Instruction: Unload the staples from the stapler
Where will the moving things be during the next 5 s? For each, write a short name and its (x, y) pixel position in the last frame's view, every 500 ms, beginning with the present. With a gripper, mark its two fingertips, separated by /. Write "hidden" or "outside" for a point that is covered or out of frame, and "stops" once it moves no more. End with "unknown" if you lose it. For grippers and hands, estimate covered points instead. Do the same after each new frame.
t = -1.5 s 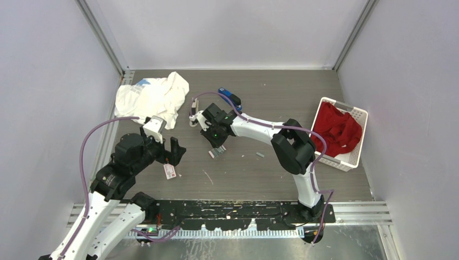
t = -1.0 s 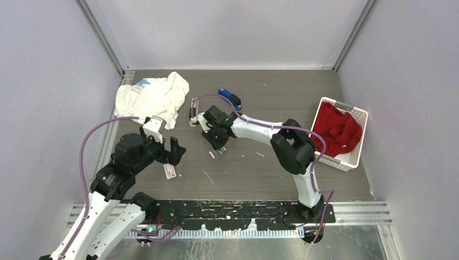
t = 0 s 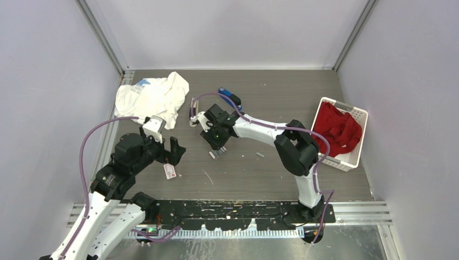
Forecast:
robot's left gripper: (166, 140)/(186, 148) (166, 140)/(185, 148) (166, 140)/(186, 148) (167, 140)/(186, 148) (167, 140)/(186, 148) (167, 140)/(186, 148) (167, 140)/(186, 148) (167, 140)/(186, 148) (167, 140)/(186, 148) (167, 140)/(186, 148) (180, 142)/(194, 147)
robot's right gripper: (214, 149)/(216, 145) (214, 150)/(216, 146) (242, 132)/(244, 126) (252, 144)/(254, 129) (256, 146)/(261, 127) (257, 144)/(264, 128) (255, 149)/(259, 139) (256, 155)/(259, 147) (257, 155)/(259, 150) (258, 153)/(259, 150) (248, 145)/(249, 143)

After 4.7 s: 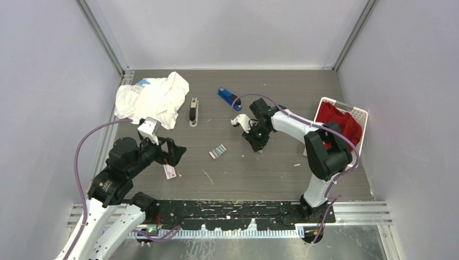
small grey staple strip: (260, 151) (250, 147) (242, 144) (241, 144) (240, 144) (241, 145) (242, 146) (236, 156) hidden hidden hidden
robot's left gripper: (168, 139)/(186, 147) (196, 147)/(206, 149) (222, 154)/(230, 159) (233, 147)/(240, 153) (239, 143)/(243, 146) (243, 144)/(245, 145) (243, 145)/(245, 146) (236, 152)/(238, 153) (227, 162)/(229, 163) (232, 170)/(234, 172) (231, 173)/(233, 175)
robot's right gripper: (255, 150)/(256, 148) (242, 142)/(243, 140) (239, 140)/(240, 138) (239, 140)/(238, 139) (238, 141)/(238, 140) (238, 141)/(237, 140) (238, 142)/(237, 140) (242, 140)/(242, 133) (259, 122)/(264, 115) (262, 120)/(267, 113) (262, 120)/(267, 114)

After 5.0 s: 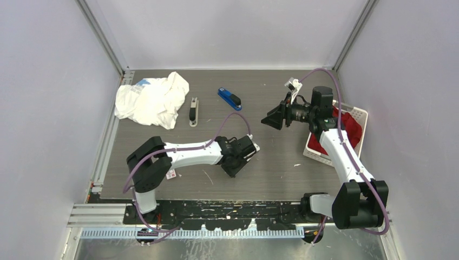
robot's left gripper: (231, 173)/(233, 175) (231, 175)/(233, 177) (231, 174)/(235, 179) (228, 171)/(236, 178) (217, 157)/(230, 166) (199, 133)/(214, 143) (175, 132)/(195, 143) (163, 131)/(185, 140) stops
robot's right gripper: (262, 120)/(267, 114) (262, 120)/(267, 113) (262, 120)/(267, 114) (262, 122)/(267, 116) (259, 131)/(262, 121) (247, 153)/(245, 139) (241, 166)/(236, 151) (240, 174)/(234, 161) (237, 182)/(231, 172) (234, 179)/(229, 171) (232, 176)/(230, 174)

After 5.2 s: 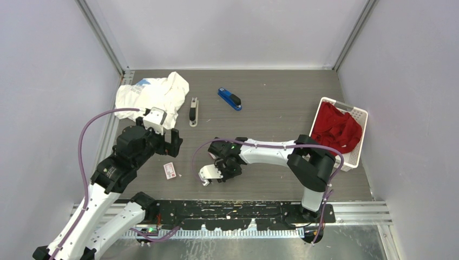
robot's right gripper: (232, 176)/(231, 174) (233, 173)/(232, 170) (228, 165)/(228, 162) (221, 154)/(222, 152) (217, 146)/(218, 144) (215, 140)/(217, 138) (215, 139)/(217, 137) (214, 138)/(216, 137) (214, 140)/(216, 138) (212, 141)/(214, 139) (210, 140)/(211, 138)

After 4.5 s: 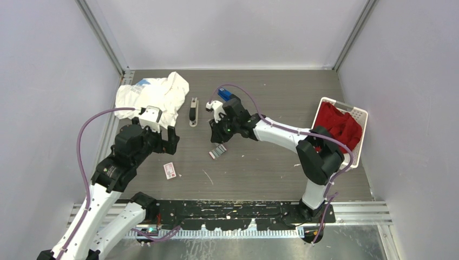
robot's right gripper: (212, 140)/(213, 139) (210, 140)/(211, 138) (213, 148)/(215, 146) stops

